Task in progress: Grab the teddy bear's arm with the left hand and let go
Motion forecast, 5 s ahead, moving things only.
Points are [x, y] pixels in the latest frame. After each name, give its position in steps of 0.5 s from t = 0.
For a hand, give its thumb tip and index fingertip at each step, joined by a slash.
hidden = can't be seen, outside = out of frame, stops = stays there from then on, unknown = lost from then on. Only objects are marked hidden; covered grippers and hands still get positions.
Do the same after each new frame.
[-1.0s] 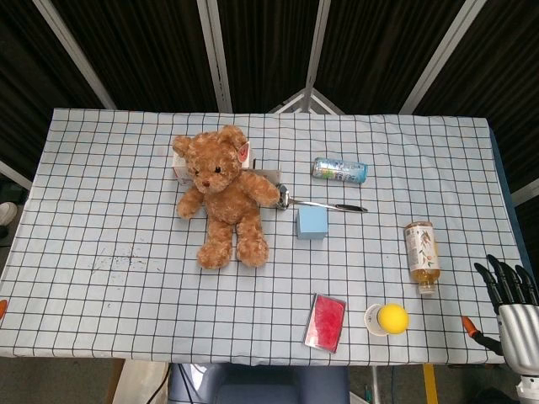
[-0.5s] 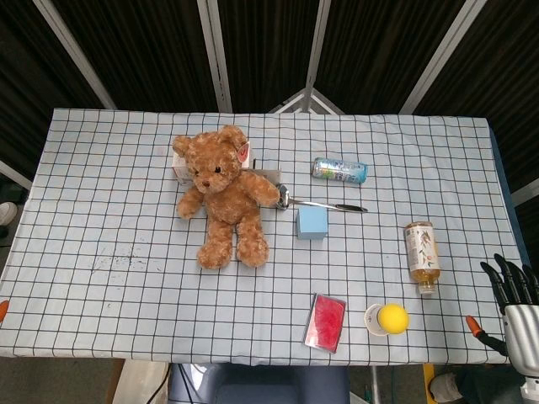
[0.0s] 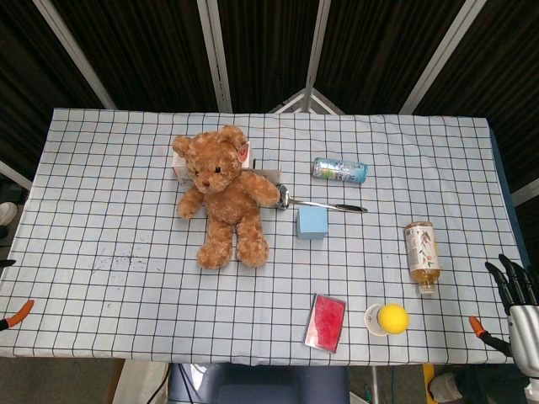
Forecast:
left robot hand: [33, 300]/[15, 262] [100, 274]/[93, 234] [147, 235]/[139, 203] [177, 222]/[168, 195] [197, 213]/[187, 189] [197, 203]/[191, 185] [197, 208]/[189, 189] [195, 204]/[189, 190] [194, 200]/[187, 188] [199, 196]/[193, 185] [187, 200]/[180, 189]

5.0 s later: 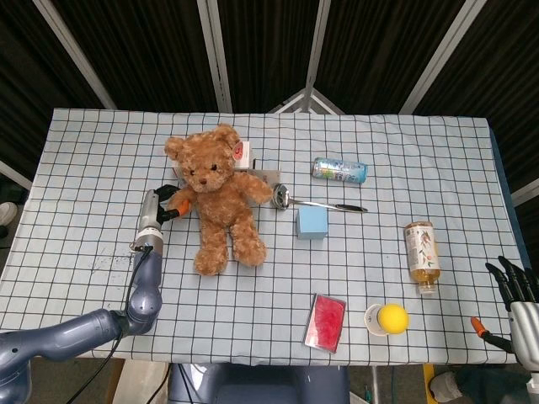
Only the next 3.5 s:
left robot hand: [187, 200]/[180, 189] [198, 197]/[193, 185] [194, 200]/[187, 189] [195, 200]/[188, 189] [195, 200]/[187, 189] [207, 210]/[190, 178] [180, 223]/[155, 175] [131, 238]/[106, 187]

